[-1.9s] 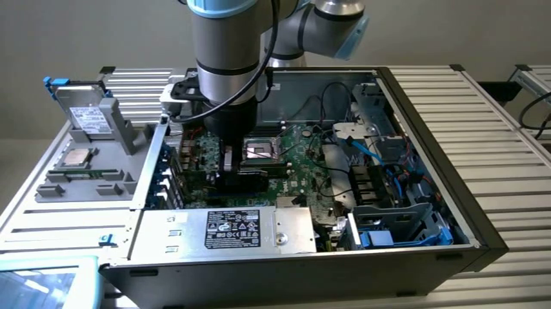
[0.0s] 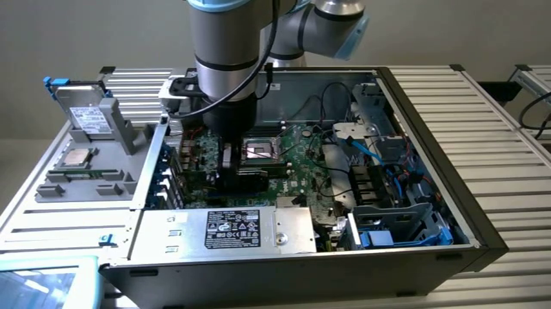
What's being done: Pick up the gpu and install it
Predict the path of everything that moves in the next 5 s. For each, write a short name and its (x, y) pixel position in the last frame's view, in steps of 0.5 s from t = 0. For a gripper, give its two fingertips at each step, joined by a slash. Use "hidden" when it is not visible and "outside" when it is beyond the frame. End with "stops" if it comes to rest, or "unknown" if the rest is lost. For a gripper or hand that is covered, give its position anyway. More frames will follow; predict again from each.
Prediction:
gripper: (234, 168)/(232, 183) (234, 165)/(232, 180) (233, 161)/(232, 176) (233, 161)/(231, 170) (232, 165)/(232, 166) (232, 165)/(232, 166) (232, 165)/(232, 166) (232, 165)/(232, 166) (227, 165)/(227, 166) (221, 165)/(221, 166) (214, 166)/(214, 166)

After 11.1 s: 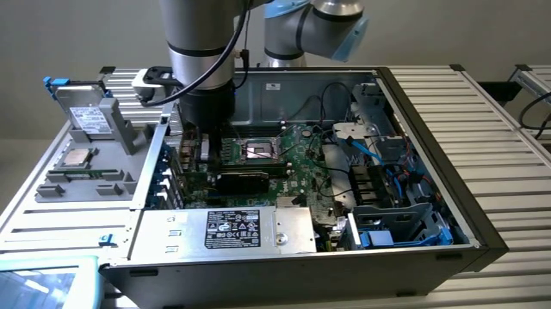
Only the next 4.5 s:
gripper: (217, 169)/(217, 170) (230, 169)/(230, 170) (243, 168)/(243, 169) (251, 168)/(251, 169) (251, 169)/(251, 170) (251, 172)/(251, 173) (251, 172)/(251, 173) (249, 164)/(249, 165) stops

